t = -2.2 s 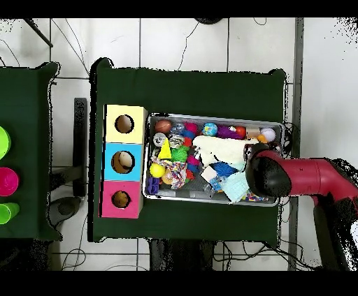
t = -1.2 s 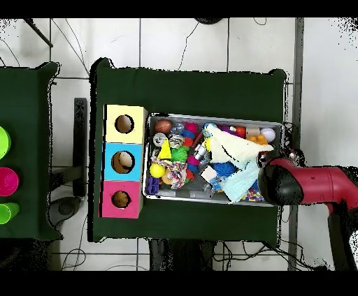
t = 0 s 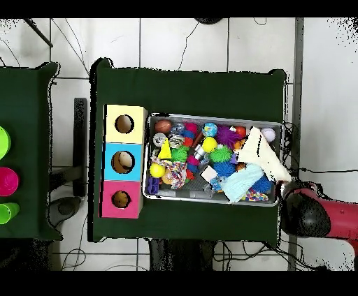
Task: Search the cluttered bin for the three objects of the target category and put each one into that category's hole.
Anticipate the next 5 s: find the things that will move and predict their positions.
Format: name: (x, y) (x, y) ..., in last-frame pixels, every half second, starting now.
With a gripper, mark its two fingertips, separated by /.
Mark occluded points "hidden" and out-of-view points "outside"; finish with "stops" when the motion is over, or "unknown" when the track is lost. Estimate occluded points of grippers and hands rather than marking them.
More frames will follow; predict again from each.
cream cloth: (261, 154) (258, 158) (255, 160) (252, 160) (251, 161) stops
gripper: (293, 177)/(293, 177) (271, 193)/(271, 193) (253, 193)/(253, 193) (247, 191)/(247, 191) (238, 188)/(248, 187) (237, 186)/(248, 185) (229, 199)/(240, 197) (211, 213)/(222, 210) (201, 222)/(212, 220) (178, 231)/(188, 228) (166, 229)/(176, 227)

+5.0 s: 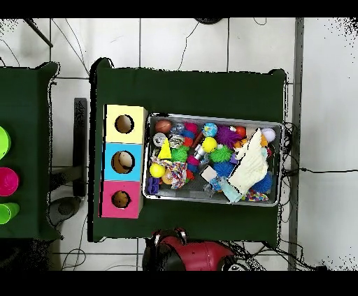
gripper: (166, 230)/(177, 228) (166, 223)/(177, 223) (165, 216)/(176, 216) (164, 214)/(174, 214) (163, 211)/(173, 211) (161, 214)/(171, 214) (160, 215)/(170, 215) (159, 214)/(168, 214) (159, 213)/(168, 213) (159, 213)/(168, 213) (160, 209)/(170, 209)

